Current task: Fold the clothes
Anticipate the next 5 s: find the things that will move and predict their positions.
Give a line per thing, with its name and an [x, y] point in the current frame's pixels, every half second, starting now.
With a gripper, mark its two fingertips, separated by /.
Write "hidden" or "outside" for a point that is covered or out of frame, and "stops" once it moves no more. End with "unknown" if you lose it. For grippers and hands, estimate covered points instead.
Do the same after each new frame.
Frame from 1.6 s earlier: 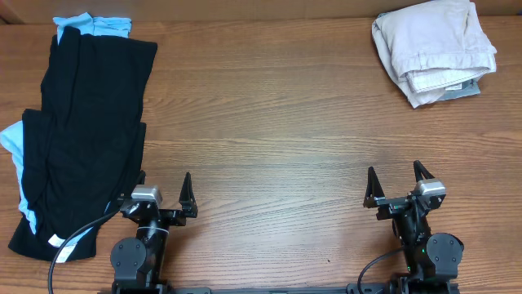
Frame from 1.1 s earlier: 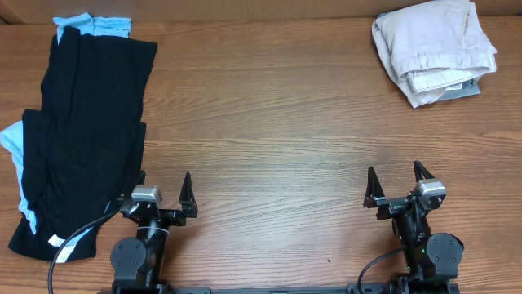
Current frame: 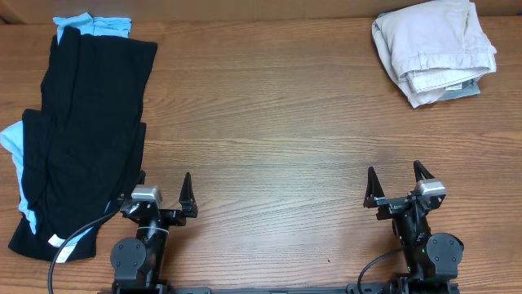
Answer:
robot's left gripper: [144, 172]/[187, 173] [144, 172]/[187, 173] [144, 172]/[187, 173] [144, 172]/[187, 173] [143, 171]/[186, 172] [142, 171]/[187, 174] [132, 156]/[181, 160] [139, 126]/[187, 132] [124, 104]/[169, 104] [68, 117]/[108, 102] [62, 129]/[98, 116]
robot's right gripper: [371, 168]/[414, 163] [371, 168]/[414, 163] [371, 168]/[414, 163] [372, 168]/[415, 162] [375, 164]/[420, 157] [371, 166]/[414, 155] [376, 160]/[422, 147] [373, 114]/[415, 108] [337, 78]/[363, 65] [298, 96]/[317, 94] [270, 115]/[293, 111]

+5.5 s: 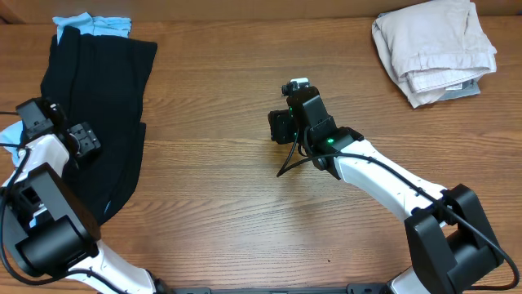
black t-shirt: [89, 131] [89, 131] [91, 128] [134, 121] [234, 122] [273, 129] [273, 129] [273, 129] [273, 129] [273, 129] [265, 131]
robot's left gripper: [63, 154]/[90, 140] [73, 149]/[85, 142] [85, 126]/[86, 125] [197, 86]/[198, 86] [333, 107]/[348, 119] [264, 69]/[300, 82] [206, 61]/[244, 66] [207, 58]/[243, 69] [212, 62]/[245, 77] [217, 82]/[245, 95] [189, 115]/[222, 121]
robot's right gripper: [272, 118]/[295, 115] [272, 118]/[295, 114] [283, 114]/[302, 111] [355, 96]/[377, 99] [388, 98]/[414, 107] [368, 105]/[393, 113] [300, 157]/[324, 158] [312, 183]/[340, 185] [350, 174]/[378, 184] [356, 173]/[385, 185] [352, 160]/[382, 172]

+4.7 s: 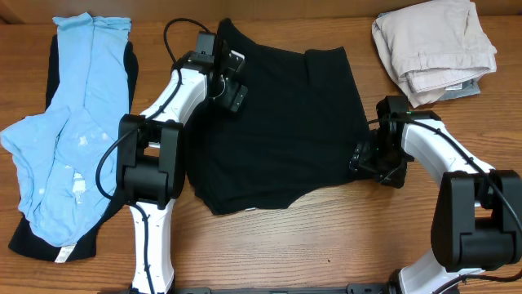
black t-shirt: [273, 129] [260, 133] [256, 134] [253, 133] [273, 134] [299, 136] [299, 136] [299, 136] [299, 136] [299, 136] [294, 136]
robot's left gripper: [212, 86]/[240, 99] [175, 135]/[211, 137] [175, 148]/[211, 149] [176, 79]/[214, 82] [179, 58]/[216, 65] [183, 81]/[215, 87] [179, 84]/[204, 83] [182, 84]/[201, 82] [182, 85]/[195, 82] [184, 89]/[195, 86] [191, 85]/[191, 84]
robot's right gripper: [354, 172]/[383, 183] [345, 158]/[374, 170] [314, 171]/[334, 176] [329, 173]/[329, 173] [380, 156]/[380, 156] [376, 133]/[387, 141] [370, 132]/[381, 140] stops

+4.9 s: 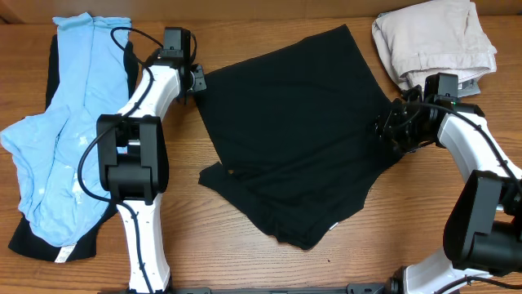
black t-shirt: [299, 136] [278, 138] [262, 139] [255, 141] [262, 131] [270, 123] stops
robot's left gripper: [191, 85]/[191, 84] [172, 95]/[172, 95] [143, 73]/[143, 73] [134, 73]/[134, 73] [135, 79]/[135, 79] [158, 86]/[158, 86] [163, 92]/[163, 92] stops
robot's right gripper: [367, 129]/[380, 138] [347, 137]/[359, 144] [313, 182]/[328, 184] [311, 203]/[330, 206] [328, 176]/[341, 180] [352, 122]/[365, 127] [301, 157]/[323, 154] [293, 195]/[314, 188] [310, 197]/[310, 197] [311, 177]/[333, 172] [286, 205]/[311, 192]

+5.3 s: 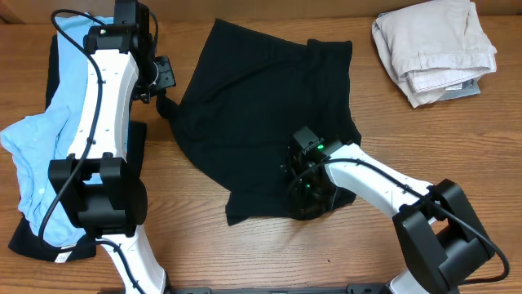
black t-shirt: [272, 123] [272, 112] [279, 105] [279, 105] [279, 105] [279, 105] [281, 104] [295, 70] [247, 96] [219, 144] [225, 154]
robot's left gripper: [160, 91]/[160, 91] [147, 93]/[147, 93] [147, 93]/[147, 93] [149, 92]/[149, 92] [148, 92]/[149, 92] [149, 92]/[149, 92] [145, 87]/[145, 87] [114, 22]/[114, 22] [55, 32]/[55, 32] [94, 44]/[94, 44] [135, 57]/[135, 57]
robot's right gripper: [304, 209]/[305, 208] [349, 171]/[350, 171] [369, 149]/[382, 153] [283, 158]/[305, 151] [287, 170]/[307, 164] [307, 170]/[317, 169] [336, 141]/[336, 141] [423, 64]/[423, 64] [441, 85]/[442, 85] [371, 105]/[371, 105] [333, 137]/[333, 137]

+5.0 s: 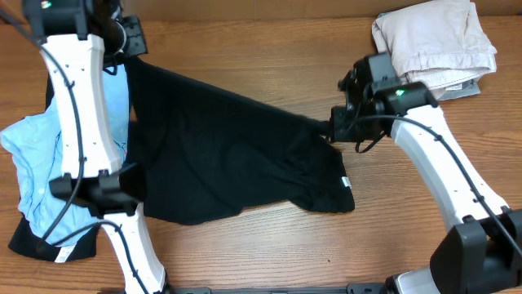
black t-shirt: [225, 154] [225, 159] [225, 159] [225, 159] [225, 159] [227, 150] [227, 121] [257, 87] [257, 123] [277, 76] [298, 29]
robot's left gripper: [135, 57]/[135, 57] [144, 62]/[145, 62] [144, 62]/[145, 62] [144, 63]/[144, 63] [144, 63]/[144, 63] [144, 59]/[144, 59] [97, 6]/[97, 6] outside outside outside outside
robot's right gripper: [333, 137]/[333, 137] [317, 152]/[338, 155] [328, 143]/[351, 151] [326, 148]/[346, 156] [332, 149]/[341, 152] [357, 129]/[357, 129] [421, 62]/[421, 62] outside outside outside outside

